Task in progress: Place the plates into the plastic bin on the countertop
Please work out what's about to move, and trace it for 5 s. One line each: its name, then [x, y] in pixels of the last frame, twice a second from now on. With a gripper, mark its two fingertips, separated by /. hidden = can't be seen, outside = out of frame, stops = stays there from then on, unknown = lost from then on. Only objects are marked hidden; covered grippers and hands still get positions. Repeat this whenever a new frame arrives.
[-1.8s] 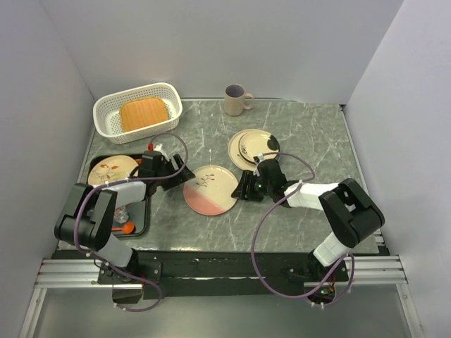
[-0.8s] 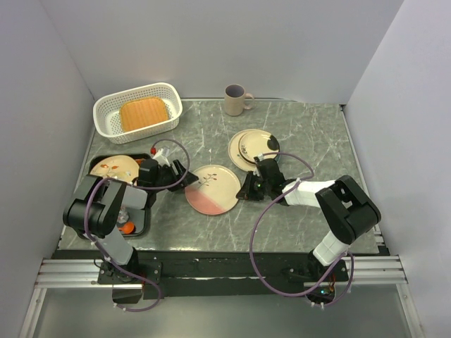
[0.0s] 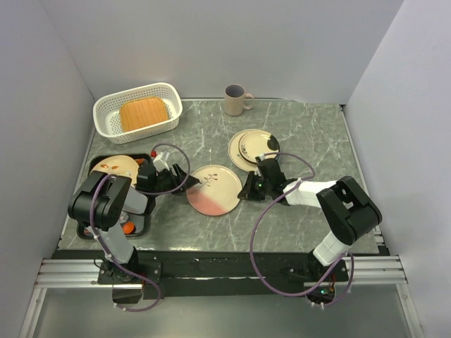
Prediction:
pink and cream plate: [214, 190] [215, 191] [215, 191] [213, 194] [212, 194] [214, 191] [214, 191] [214, 190] [213, 186] [196, 174] [179, 160]
robot's left gripper: [193, 183]/[200, 181] [210, 196]/[213, 195] [210, 201]/[212, 199] [202, 201]/[207, 199] [197, 201]/[203, 199] [202, 194]/[203, 193] [202, 193]/[204, 193] [202, 193]/[204, 192] [202, 191]/[204, 190] [186, 178]/[188, 177] [165, 165]/[167, 164]
robot's right gripper: [238, 196]/[239, 197] [238, 196]/[239, 196] [239, 196]/[240, 196] [237, 196]/[238, 197] [238, 198]/[238, 198] [238, 197]/[238, 197] [232, 196]/[243, 197] [228, 194]/[244, 196] [232, 196]/[250, 198] [233, 198]/[252, 199] [227, 199]/[245, 200]

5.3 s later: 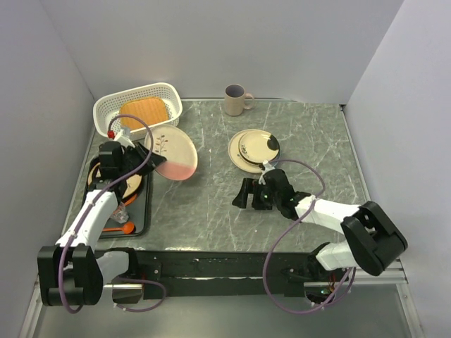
pink and cream plate: [171, 152] [165, 147] [157, 135] [157, 122] [154, 116] [151, 112] [147, 106] [143, 102] [141, 104] stops
robot's left gripper: [162, 159]/[164, 158] [157, 155]/[158, 154] [150, 143]/[152, 142] [151, 130]/[152, 128] [147, 119]/[147, 117] [147, 122]/[148, 119] [143, 108]/[143, 106] [138, 108]/[138, 106] [139, 113]/[140, 111] stops

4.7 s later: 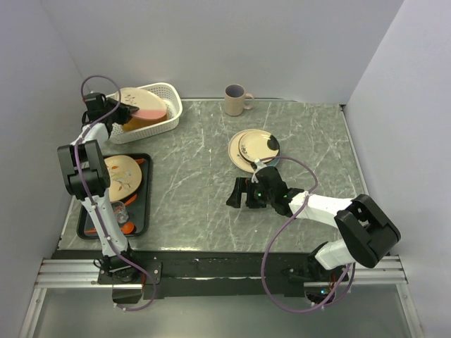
pink and cream plate: [140, 104] [138, 106] [137, 109] [136, 114] stops
robot's left gripper: [136, 110]/[137, 108] [136, 114]/[137, 112] [133, 115]/[136, 106] [127, 125]/[136, 110] [118, 126]/[131, 111] [122, 127]/[137, 114] [114, 130]/[132, 118] [126, 113]/[146, 102] [152, 118]/[174, 111] [171, 135]/[194, 131] [198, 152]/[220, 152]
robot's right gripper: [227, 203]/[245, 203] [228, 203]/[246, 203] [228, 203]/[246, 203] [227, 204]/[245, 204] [226, 204]/[244, 204] [225, 205]/[243, 204] [225, 205]/[243, 205] [226, 205]/[244, 205] [224, 198]/[243, 197] [228, 194]/[248, 193] [241, 182]/[262, 183]

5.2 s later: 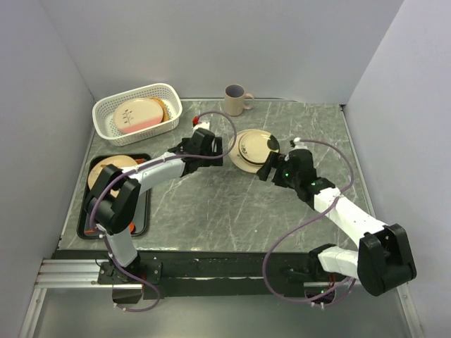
robot's left gripper: [197, 159]/[219, 159] [193, 162]/[216, 161] [194, 163]/[216, 162] [191, 166]/[213, 165] [191, 165]/[213, 164] [194, 165]/[216, 163] [204, 155]/[224, 151] [221, 139]/[233, 137] [227, 140]/[235, 139] [233, 138]/[240, 137] [238, 139]/[238, 139]
robot's right gripper: [257, 173]/[277, 178] [264, 159]/[281, 168] [267, 155]/[281, 164] [266, 152]/[274, 159] [270, 155]/[272, 156] [270, 155]/[270, 155] stops

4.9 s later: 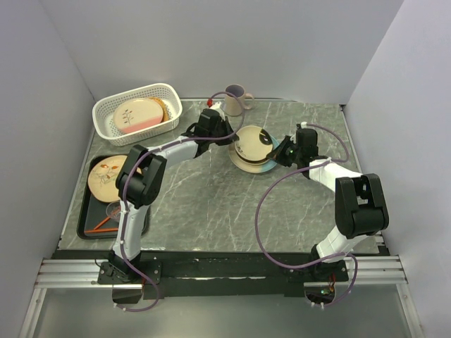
small cream plate with black patch: [254, 143] [252, 144] [245, 145] [244, 141] [245, 141] [245, 141] [245, 142] [247, 144] [247, 145] [245, 141] [240, 142]
robot's left gripper: [238, 139]/[238, 139] [236, 139]/[236, 139] [228, 141]/[228, 141] [228, 138]/[228, 138] [228, 138]/[228, 138] [228, 138]/[228, 138] [229, 138]/[229, 138] [231, 140]/[231, 140] [224, 142]/[237, 137] [220, 141]/[233, 138] [227, 140]/[228, 139]
robot's right gripper: [268, 156]/[268, 156] [267, 154]/[269, 155] [264, 151]/[271, 156] [264, 150]/[272, 155] [264, 149]/[271, 155] [262, 146]/[270, 152] [260, 147]/[265, 152] [256, 150]/[257, 152] [257, 151]/[258, 151] [256, 147]/[256, 147] [251, 148]/[251, 148]

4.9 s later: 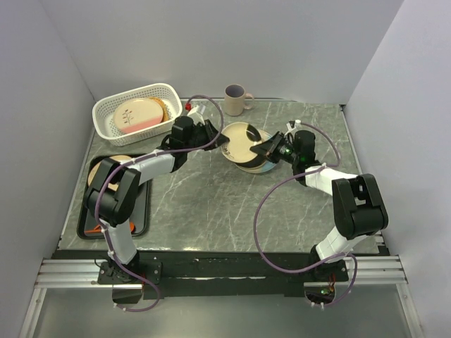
small cream plate with black patch: [241, 142] [236, 143] [229, 146] [222, 149] [212, 143] [180, 127] [168, 127] [158, 126] [154, 121] [149, 118] [141, 114]
robot's left gripper: [227, 140]/[229, 140] [226, 138]/[226, 138] [213, 142]/[213, 142] [209, 145]/[209, 145] [200, 141]/[200, 141] [166, 128]/[166, 128] [154, 130]/[154, 130] [145, 129]/[145, 129] [141, 125]/[141, 125] [137, 124]/[137, 124] [129, 118]/[129, 118]
robot's right gripper: [251, 148]/[251, 148] [250, 147]/[250, 148] [233, 143]/[243, 151] [240, 141]/[255, 146] [237, 145]/[254, 148] [222, 149]/[242, 149] [233, 155]/[253, 156] [232, 160]/[252, 161] [234, 161]/[254, 161] [236, 164]/[256, 163] [234, 167]/[254, 166]

